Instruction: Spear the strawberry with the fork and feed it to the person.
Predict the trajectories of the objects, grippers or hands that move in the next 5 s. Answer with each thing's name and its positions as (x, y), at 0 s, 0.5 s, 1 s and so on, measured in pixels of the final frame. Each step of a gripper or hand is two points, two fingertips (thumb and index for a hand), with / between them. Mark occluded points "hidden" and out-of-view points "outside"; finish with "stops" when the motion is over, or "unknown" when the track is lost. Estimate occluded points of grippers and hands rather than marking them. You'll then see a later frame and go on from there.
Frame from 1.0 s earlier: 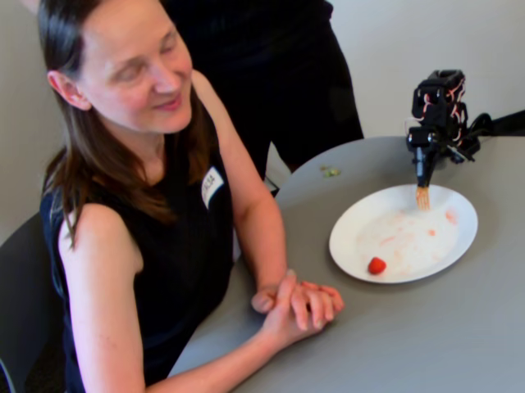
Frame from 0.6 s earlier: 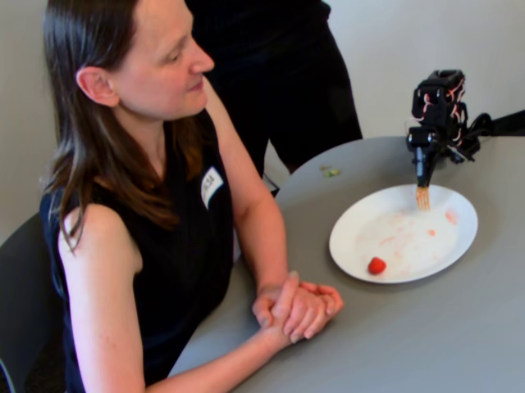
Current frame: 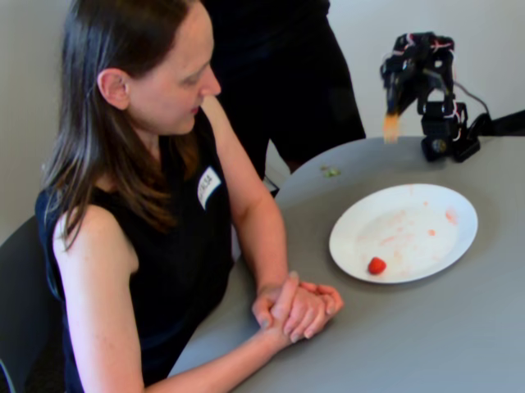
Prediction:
red strawberry: (377, 265) (377, 265) (377, 265) (386, 257) (373, 234) (326, 142) (279, 50) (232, 59) hidden hidden hidden
wooden fork: (392, 120) (357, 218) (363, 230) (381, 230) (374, 211) (336, 127) (300, 45) (255, 57) (245, 53) (302, 36) (375, 16)
black robot gripper: (390, 115)/(396, 115) (354, 216)/(361, 218) (360, 230)/(367, 232) (379, 233)/(385, 233) (372, 214)/(378, 215) (333, 126)/(338, 130) (298, 42)/(300, 50) (253, 54)/(254, 63) (243, 50)/(243, 59) (302, 32)/(304, 40) (375, 11)/(380, 18)
far-right hand of a bystander: outside outside outside outside outside outside outside (522, 25)/(509, 22) (523, 21)/(517, 13) outside outside

